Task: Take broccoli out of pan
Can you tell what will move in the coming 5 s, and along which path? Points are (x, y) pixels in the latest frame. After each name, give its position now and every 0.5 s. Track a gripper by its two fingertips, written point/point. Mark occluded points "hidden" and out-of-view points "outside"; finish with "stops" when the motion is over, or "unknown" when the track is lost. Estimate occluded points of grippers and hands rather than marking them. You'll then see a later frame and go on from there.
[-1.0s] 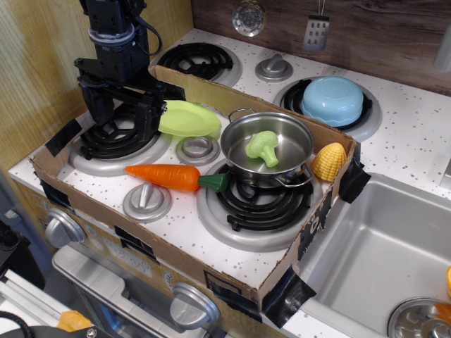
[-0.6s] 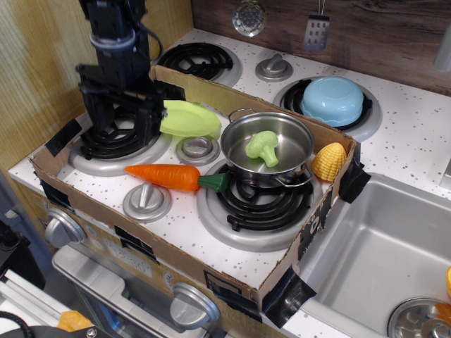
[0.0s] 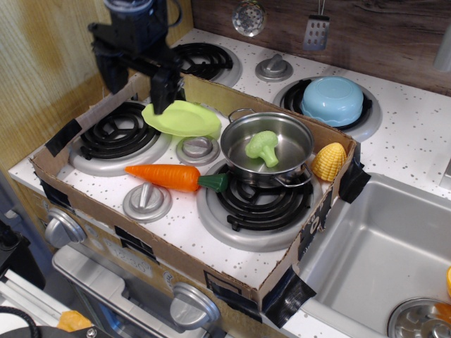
green toy broccoli: (262, 148) (262, 148) (262, 148) (262, 148) (262, 148) (263, 148) (266, 148) (245, 132) (196, 107) (135, 112) (116, 134)
black robot gripper: (115, 92)/(159, 113) (171, 82)/(215, 105) (219, 107)/(264, 129) (230, 135)/(273, 154) (234, 139)/(275, 158) (239, 146)/(277, 164) (246, 149)/(268, 161) (222, 140)/(241, 149) (174, 120)/(194, 129) (111, 122)/(128, 131) (90, 146)/(106, 154)

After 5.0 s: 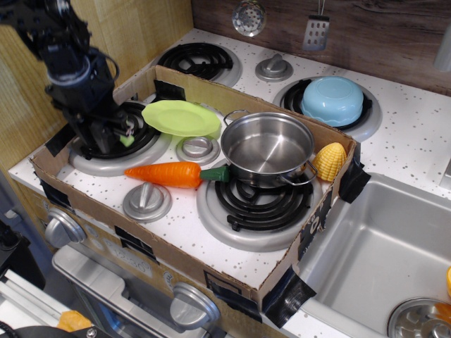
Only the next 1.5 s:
green toy broccoli: (116, 134) (127, 132) stops
black robot gripper: (90, 146)/(106, 154) (84, 148)/(103, 153) (73, 115)/(111, 138) (84, 94)/(125, 116)

